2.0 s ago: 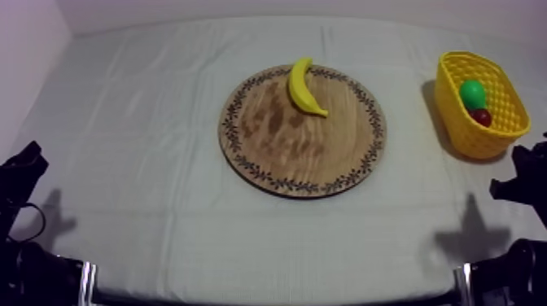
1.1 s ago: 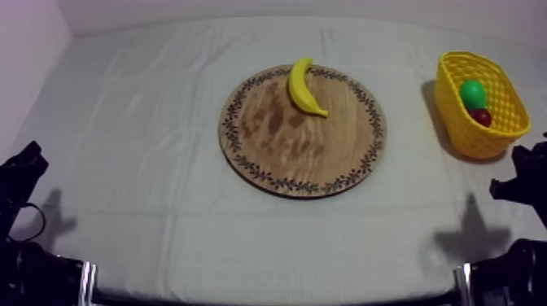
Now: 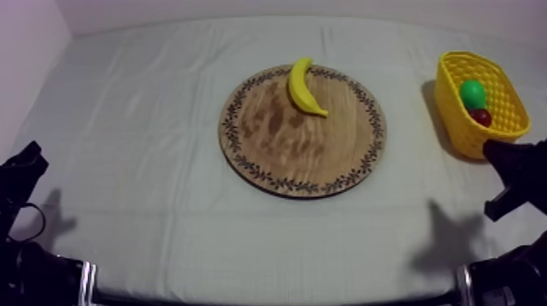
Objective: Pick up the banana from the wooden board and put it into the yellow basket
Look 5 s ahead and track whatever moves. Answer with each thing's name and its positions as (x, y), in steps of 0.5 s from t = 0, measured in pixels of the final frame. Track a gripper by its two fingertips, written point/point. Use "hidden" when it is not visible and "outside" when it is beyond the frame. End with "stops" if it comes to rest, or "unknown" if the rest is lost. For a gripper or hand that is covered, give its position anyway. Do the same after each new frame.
yellow banana: (302, 91) (302, 91) (302, 91) (302, 91) (302, 91) (302, 91) (302, 91) (302, 91) (302, 91) (302, 91) (311, 76)
robot's right gripper: (490, 143)/(490, 143) (489, 72)/(489, 72) outside outside outside outside (295, 41)/(349, 34) (283, 77)/(331, 65) (272, 88)/(313, 76) (288, 87)/(308, 81) (291, 79)/(309, 74)

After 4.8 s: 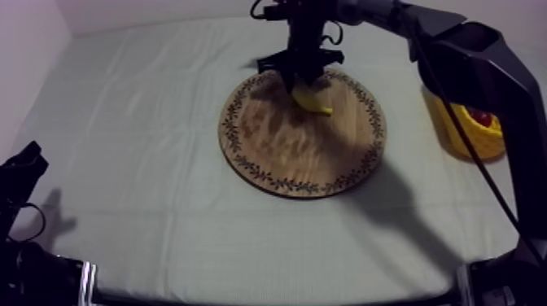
yellow banana: (303, 91) (323, 54) (356, 13) (414, 11) (491, 43) (525, 76) (506, 90) (482, 97) (479, 102) (477, 106) (477, 109)
robot's right gripper: (288, 86)/(306, 81) (303, 51)/(323, 46) outside outside (478, 26)/(497, 25) (518, 63)/(536, 64) (480, 64)/(499, 65) (465, 89)/(484, 89) (456, 80)/(498, 82) (484, 51)/(526, 57) (511, 65)/(543, 69)

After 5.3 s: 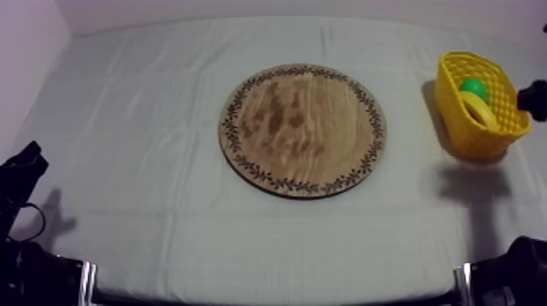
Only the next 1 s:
robot's right gripper: (523, 96)/outside (534, 124)/(538, 123) (514, 145)/(514, 145)

